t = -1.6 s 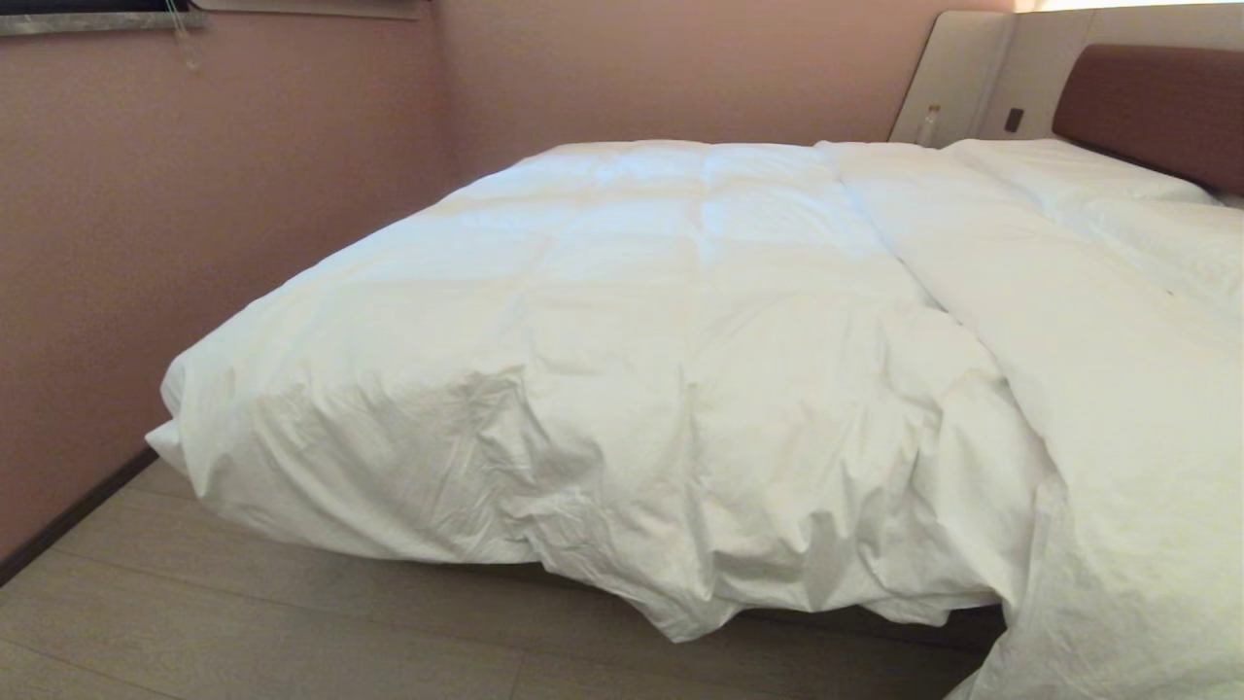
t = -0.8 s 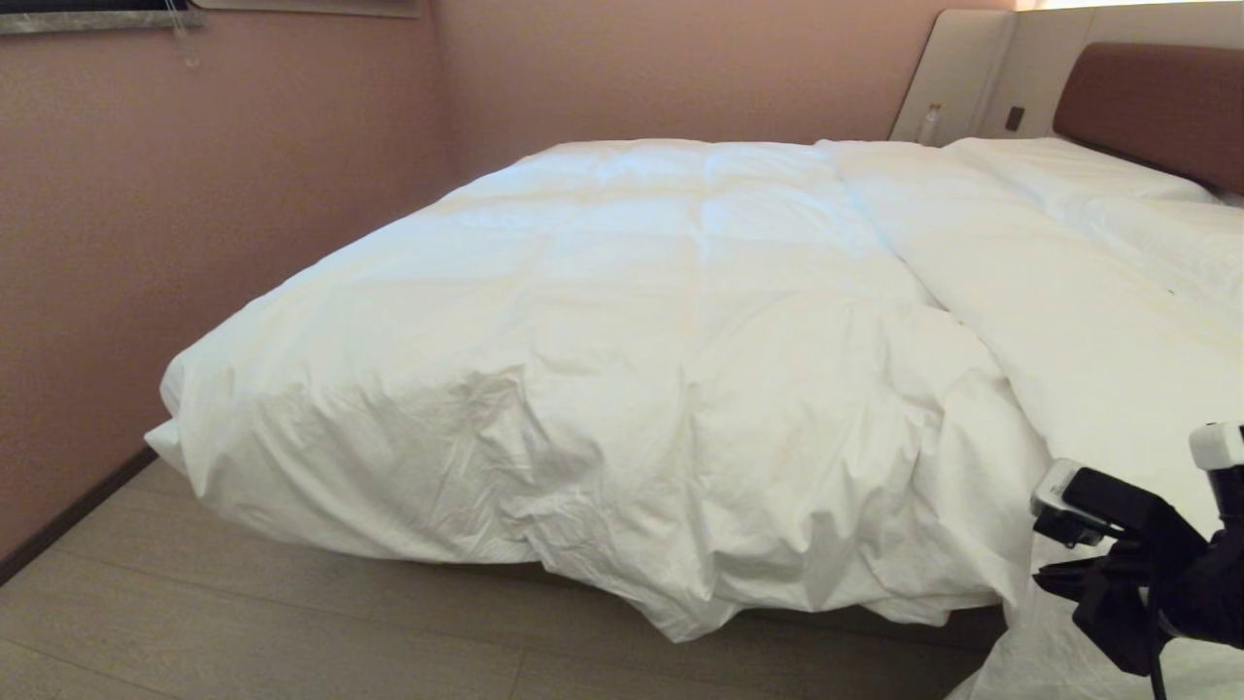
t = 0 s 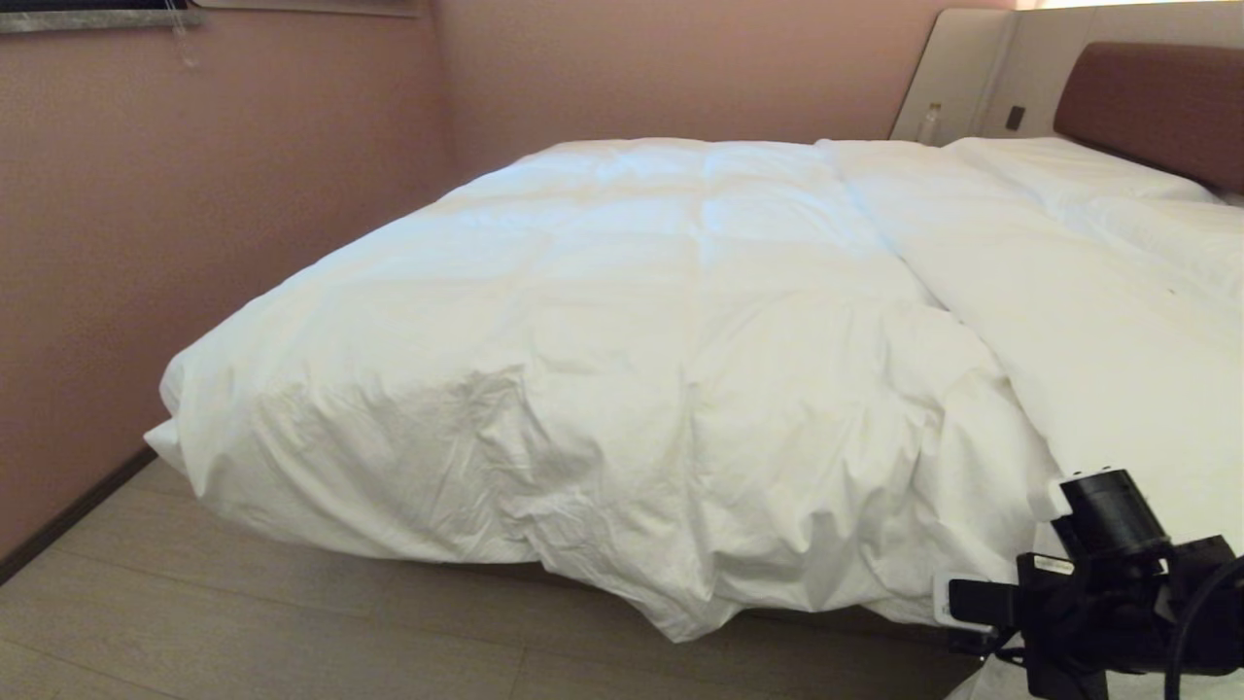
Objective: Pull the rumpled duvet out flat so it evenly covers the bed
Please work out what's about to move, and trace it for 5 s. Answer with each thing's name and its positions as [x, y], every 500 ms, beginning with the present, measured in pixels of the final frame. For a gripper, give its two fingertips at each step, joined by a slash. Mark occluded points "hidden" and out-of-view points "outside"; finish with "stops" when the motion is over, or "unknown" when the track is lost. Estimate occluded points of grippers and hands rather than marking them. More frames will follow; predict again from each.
robot's right gripper: [996, 652]/[992, 611] [946, 635]/[942, 557] [951, 631]/[948, 541] [981, 643]/[972, 542] [1003, 672]/[987, 563] outside/[991, 611] [971, 639]/[971, 541] [957, 614]/[969, 523] [963, 630]/[969, 538] [974, 642]/[978, 549] [966, 640]/[971, 551]

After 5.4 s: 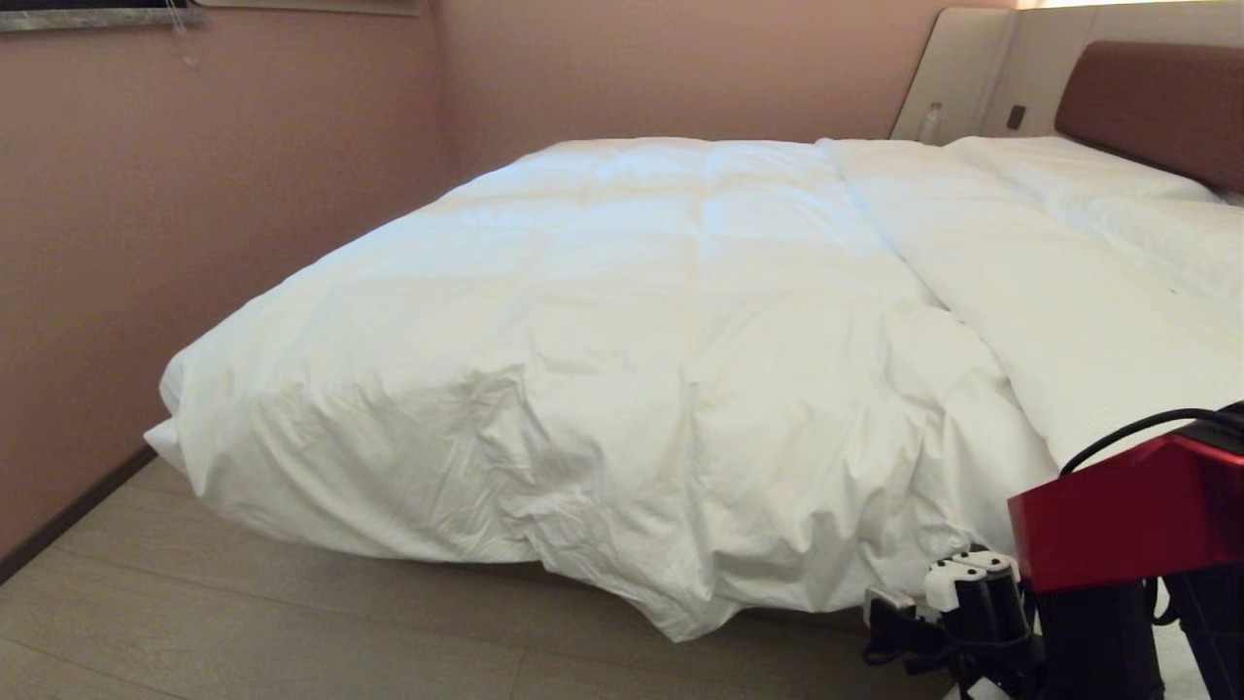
robot's right gripper: [965, 640]/[971, 553] [958, 632]/[966, 548] [956, 614]/[961, 564] [960, 593]/[960, 593] [985, 629]/[985, 628] [986, 675]/[986, 675] [965, 696]/[964, 695] outside outside outside/[949, 689] [949, 687]/[951, 611]

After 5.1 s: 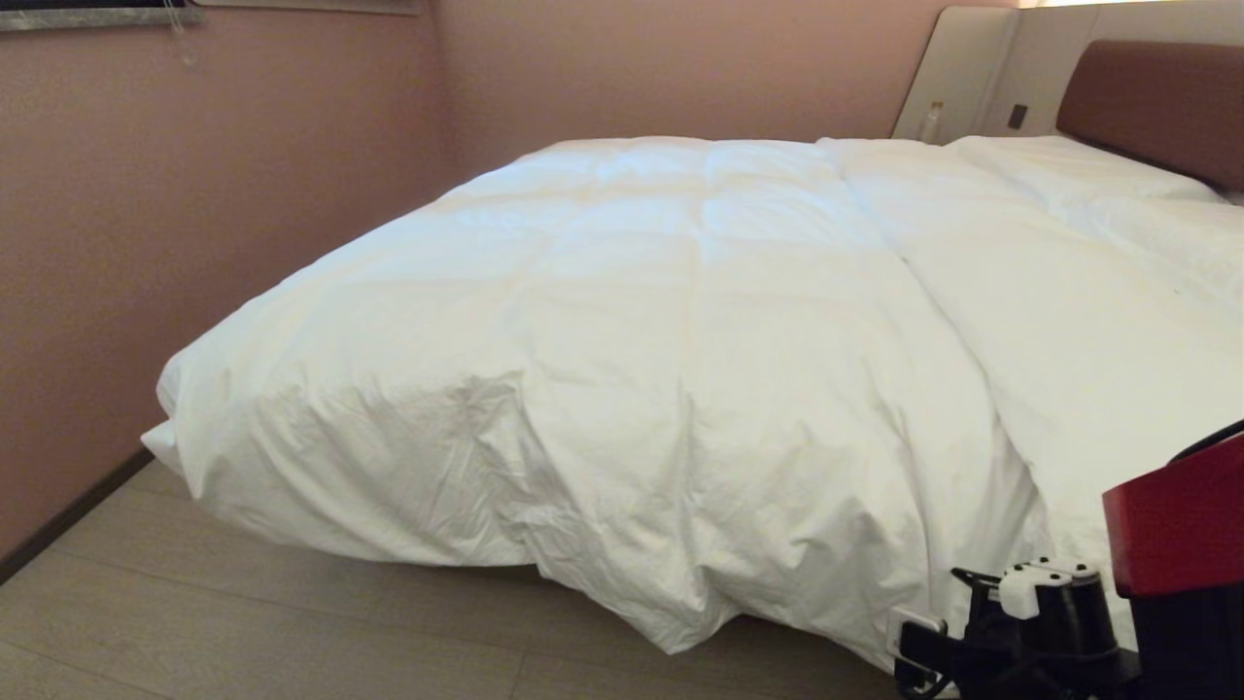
robot's right gripper: [946, 662]/[953, 583] [954, 508]/[998, 432] [1012, 321]/[1117, 248] [1130, 213]/[1134, 211] [1176, 81]/[1177, 81] outside outside outside stops

